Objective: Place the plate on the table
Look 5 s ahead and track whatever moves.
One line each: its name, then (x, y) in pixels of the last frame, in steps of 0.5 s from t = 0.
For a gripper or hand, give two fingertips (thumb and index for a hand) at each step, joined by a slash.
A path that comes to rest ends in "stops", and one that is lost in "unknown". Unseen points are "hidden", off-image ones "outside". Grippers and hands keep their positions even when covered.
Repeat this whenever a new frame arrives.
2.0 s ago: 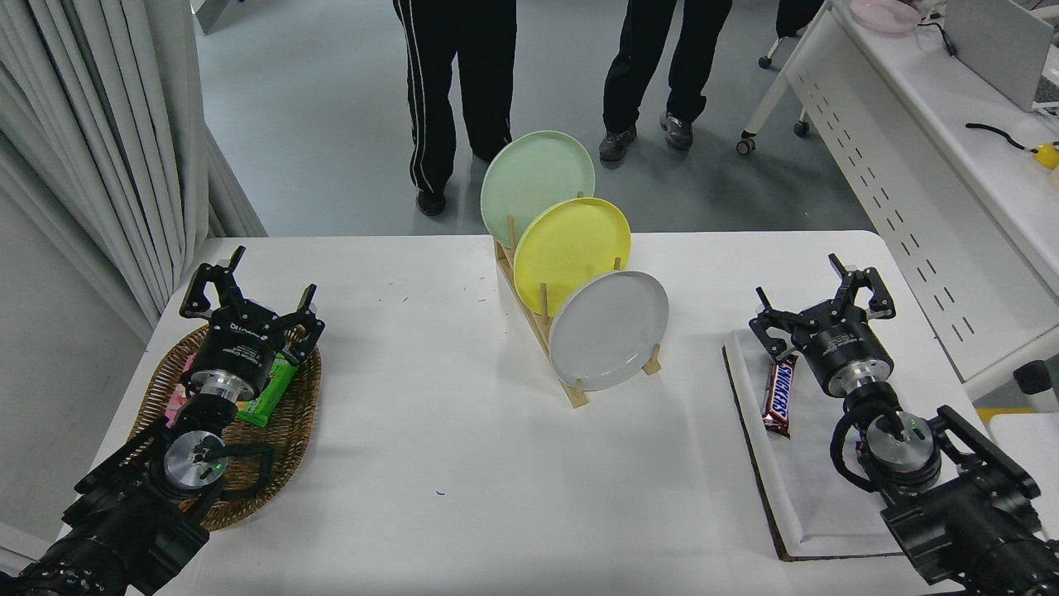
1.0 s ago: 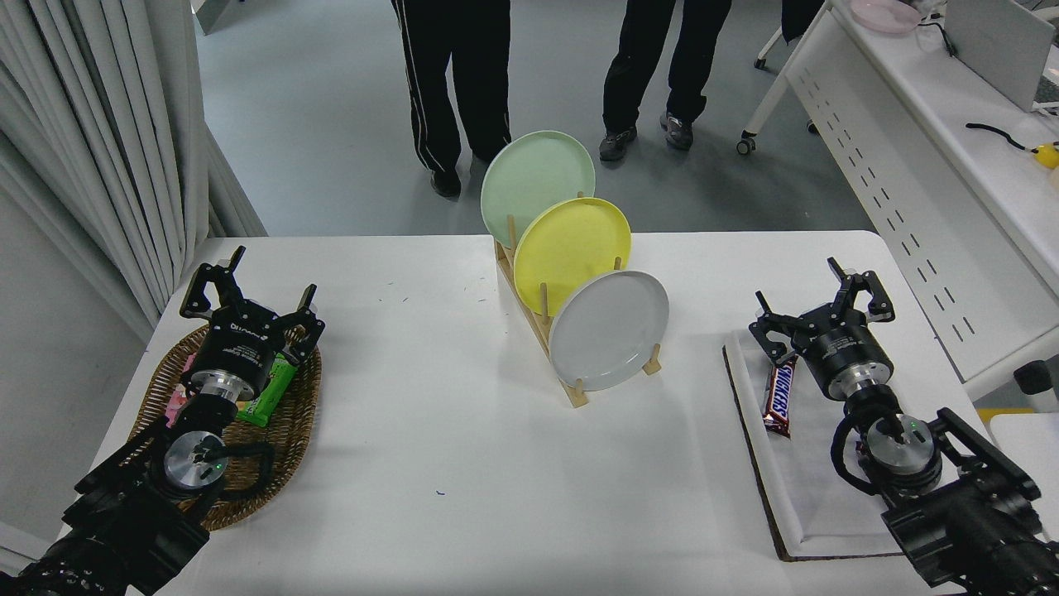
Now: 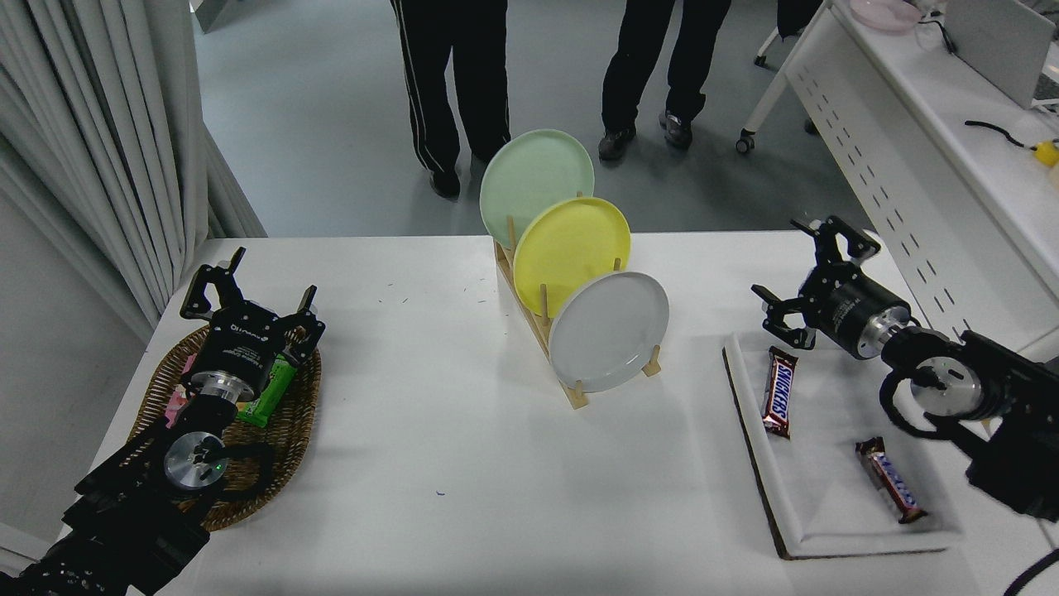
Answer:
robot's right gripper: (803, 218)/(766, 277) (817, 186)/(799, 255) (794, 201)/(792, 271) (708, 227)/(715, 295) (646, 237)/(651, 304) (627, 242)/(630, 302) (612, 245)/(614, 292) (611, 244)/(612, 279) (613, 248)/(614, 276) (616, 248)/(616, 268) (616, 253)/(617, 262)

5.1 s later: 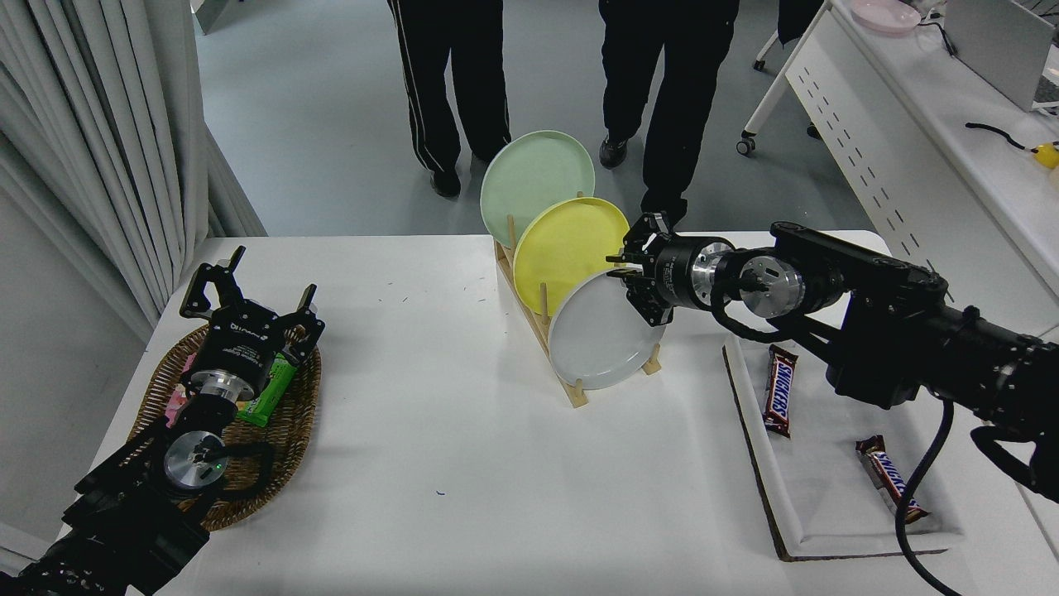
grey plate: (607, 329) (607, 329) (622, 323) (618, 293) (593, 260) (563, 228) (542, 232) (532, 256) (527, 302) (520, 372) (503, 407)
Snickers bar: (779, 391) (779, 391) (779, 391) (779, 391) (779, 391) (779, 391) (801, 407) (839, 432) (856, 415) (841, 406) (836, 406)
Snickers bar: (890, 480) (890, 480) (890, 480) (890, 480) (876, 476) (851, 470) (844, 469) (841, 470) (814, 463) (804, 460) (804, 460)
human hand: outside outside (793, 118)/(803, 124) (797, 225)/(814, 248) (810, 328)/(834, 357) (784, 388)/(815, 407) (778, 398)/(800, 421) (801, 424)/(815, 459) (825, 404)/(854, 444) (828, 321)/(853, 343) outside
robot's right gripper: (616, 253)/(617, 262) (618, 260)/(618, 260) (632, 253)/(632, 253) (630, 220)/(630, 220) (617, 175)/(617, 175) (592, 136)/(592, 136) (572, 140)/(572, 140) (567, 171)/(567, 171) (565, 220)/(565, 220) (563, 303)/(563, 303) (553, 342)/(553, 342)

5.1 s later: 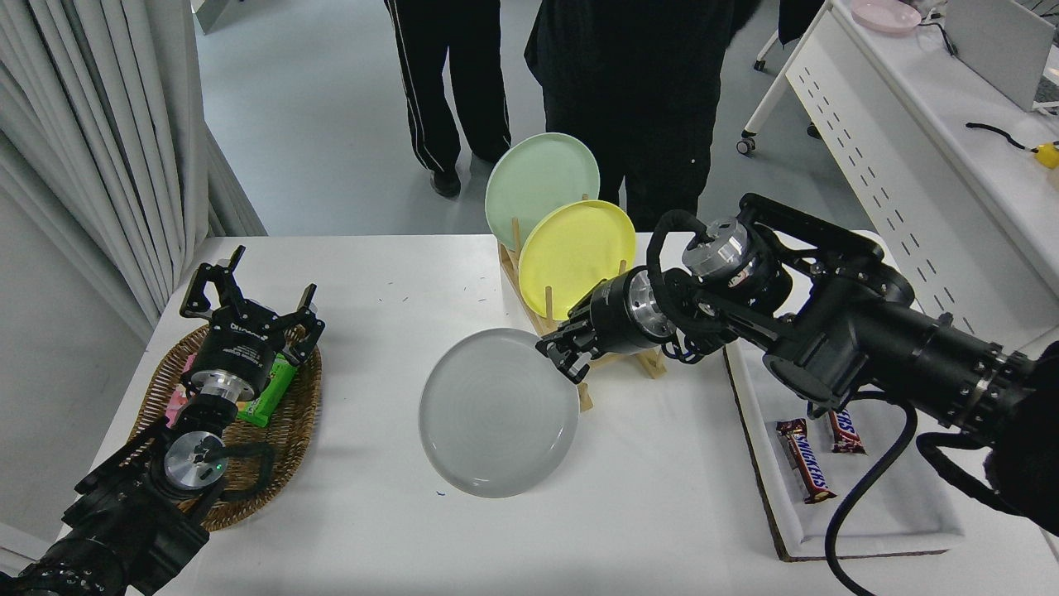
grey plate: (498, 412) (478, 458) (508, 466) (515, 471) (516, 476) (518, 482) stops
robot's right gripper: (549, 351)/(549, 351) (537, 407)/(537, 407) (570, 425)/(570, 425) (577, 430)/(577, 430) (577, 437)/(577, 437) (602, 418)/(560, 453) (526, 402)/(489, 448) (489, 322)/(463, 388) (568, 200)/(536, 270) (691, 177)/(645, 238) (783, 201)/(726, 248)

